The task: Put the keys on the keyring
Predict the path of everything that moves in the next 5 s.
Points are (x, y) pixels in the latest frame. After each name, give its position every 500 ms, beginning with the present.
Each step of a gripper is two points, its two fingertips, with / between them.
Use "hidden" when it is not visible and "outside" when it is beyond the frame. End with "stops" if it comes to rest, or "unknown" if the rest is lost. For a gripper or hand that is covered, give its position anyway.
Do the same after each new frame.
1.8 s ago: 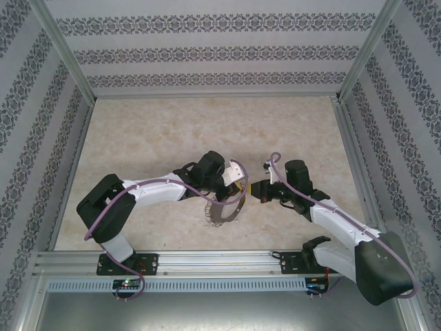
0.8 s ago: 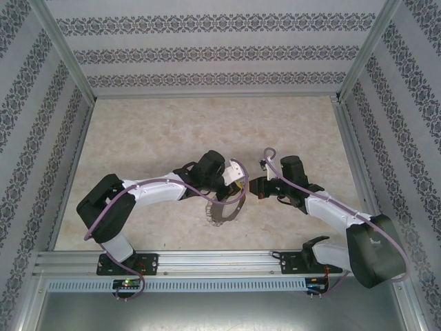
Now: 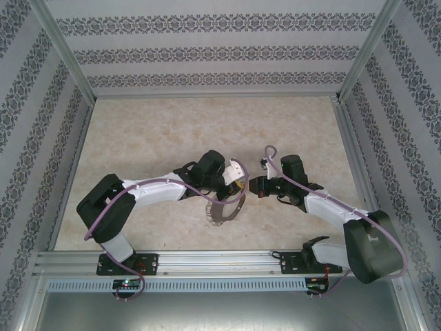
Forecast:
metal oval plate with keyrings: (226, 208) (226, 208) (228, 206) (229, 205) (228, 206) (224, 208) (218, 210) (218, 210) (217, 209) stops
key with red tag: (244, 194) (245, 194) (247, 193) (248, 192) (247, 193) (243, 195) (236, 197) (235, 196) (233, 195) stops
robot's left gripper: (241, 187)/(241, 187) (241, 187)/(241, 187) (243, 185)/(243, 185) (243, 186)/(243, 186) (245, 188)/(245, 188) (239, 187)/(239, 188) (232, 191)/(232, 191) (232, 191)/(233, 191) (231, 189)/(231, 189) stops
robot's right gripper: (246, 185)/(246, 185) (246, 187)/(247, 187) (252, 183)/(256, 183) (251, 183)/(254, 183) (249, 181)/(255, 180) (253, 178)/(259, 177) (244, 180)/(249, 178) (237, 185)/(241, 183) (234, 187)/(237, 185) (233, 187)/(236, 185) (233, 186)/(233, 186)

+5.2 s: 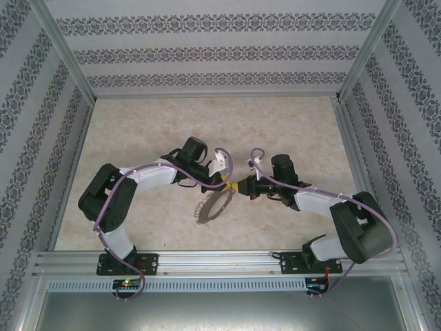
metal oval plate with keyrings: (214, 205) (216, 201) (220, 190) (220, 188) (220, 187) (221, 184) stops
key with red tag: (232, 192) (232, 191) (231, 179) (231, 177) (230, 176) stops
robot's left gripper: (230, 186)/(230, 186) (218, 151)/(227, 167) (206, 127)/(223, 143) (214, 147)/(225, 162) (212, 150)/(224, 162) (221, 135)/(232, 146) (221, 151)/(228, 161) (224, 163)/(227, 168) (226, 159)/(229, 165) (229, 160)/(230, 164) (230, 163)/(230, 164)
robot's right gripper: (233, 186)/(234, 185) (234, 183)/(234, 183) (233, 168)/(233, 167) (230, 162)/(230, 162) (231, 166)/(231, 166) (230, 162)/(231, 161) stops

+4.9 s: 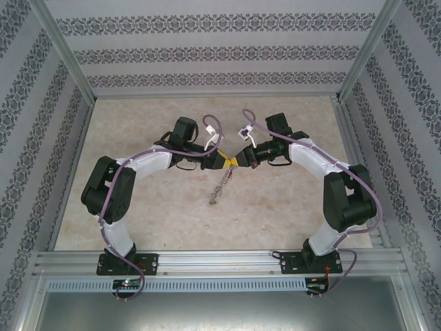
metal oval plate with keyrings: (222, 183) (224, 184) (226, 184) (229, 182) (229, 182) (228, 182) (227, 183) (229, 184) stops
robot's left gripper: (230, 162)/(230, 164) (230, 163)/(230, 163) (230, 163)/(230, 163) (230, 161)/(230, 161) (230, 161)/(230, 161) (230, 161)/(231, 161) (230, 161)/(230, 161) (228, 155)/(230, 161) (228, 151)/(230, 157) (230, 160)/(231, 164) (234, 166)/(235, 169)
robot's right gripper: (232, 162)/(232, 162) (231, 162)/(233, 161) (239, 163)/(243, 161) (236, 163)/(240, 162) (233, 164)/(236, 163) (233, 163)/(235, 163) (234, 163)/(234, 163) (234, 160)/(235, 159) (238, 169)/(239, 168) stops

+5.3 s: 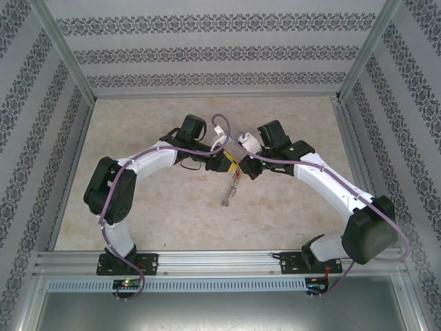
metal oval plate with keyrings: (232, 185) (234, 184) (236, 183) (238, 181) (238, 181) (238, 181) (239, 180) stops
robot's right gripper: (240, 167)/(240, 166) (241, 167)/(241, 166) (253, 156)/(258, 154) (247, 163)/(250, 162) (243, 162)/(246, 162) (243, 166)/(246, 165) (245, 165)/(245, 165) (245, 163)/(247, 163) (244, 161)/(246, 161) (244, 164)/(244, 164) (243, 158)/(243, 158)

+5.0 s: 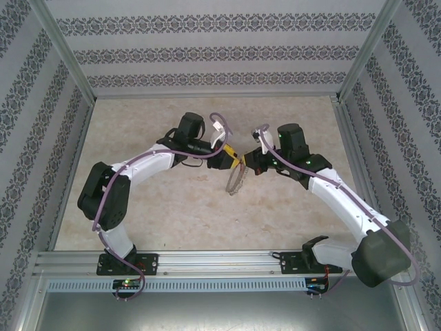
key with red tag: (243, 169) (241, 171) (243, 173) (243, 174) (244, 174) (245, 174) (246, 170) (245, 168) (242, 170) (241, 171) (269, 181)
robot's left gripper: (236, 156)/(238, 162) (234, 155)/(235, 159) (236, 160)/(237, 163) (241, 163)/(241, 165) (242, 166)/(242, 167) (243, 166)/(243, 166) (243, 161)/(243, 161) (243, 158)/(243, 159) stops
robot's right gripper: (243, 158)/(243, 158) (243, 165)/(243, 165) (244, 164)/(244, 164) (244, 164)/(244, 164) (244, 164)/(245, 164) (245, 162)/(250, 158) (252, 163)/(257, 162) (244, 165)/(249, 164) (245, 168)/(246, 168) (235, 174)/(239, 173) (255, 164)/(259, 163)

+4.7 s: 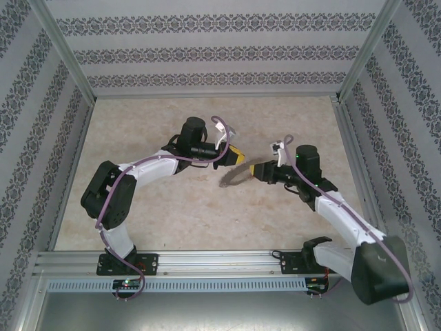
metal oval plate with keyrings: (242, 173) (245, 177) (246, 177) (237, 177) (230, 177) stops
key with red tag: hidden (269, 181) (269, 181) (261, 181) (255, 181) (255, 181) hidden hidden (258, 171) stops
robot's left gripper: (243, 157)/(243, 158) (243, 156)/(243, 156) (223, 139)/(236, 153) (219, 134)/(235, 146) (219, 136)/(235, 147) (218, 140)/(234, 151) (216, 147)/(233, 156) (214, 147)/(231, 157) (211, 146)/(229, 156) (188, 128)/(211, 139) (120, 145)/(147, 145)
robot's right gripper: (249, 168)/(253, 167) (261, 164)/(268, 164) (271, 173)/(279, 177) (268, 166)/(273, 169) (237, 157)/(241, 159) (251, 169)/(259, 171) (254, 185)/(264, 184) (257, 176)/(266, 177) (266, 162)/(277, 165) (292, 125)/(316, 134) (295, 155)/(319, 158)

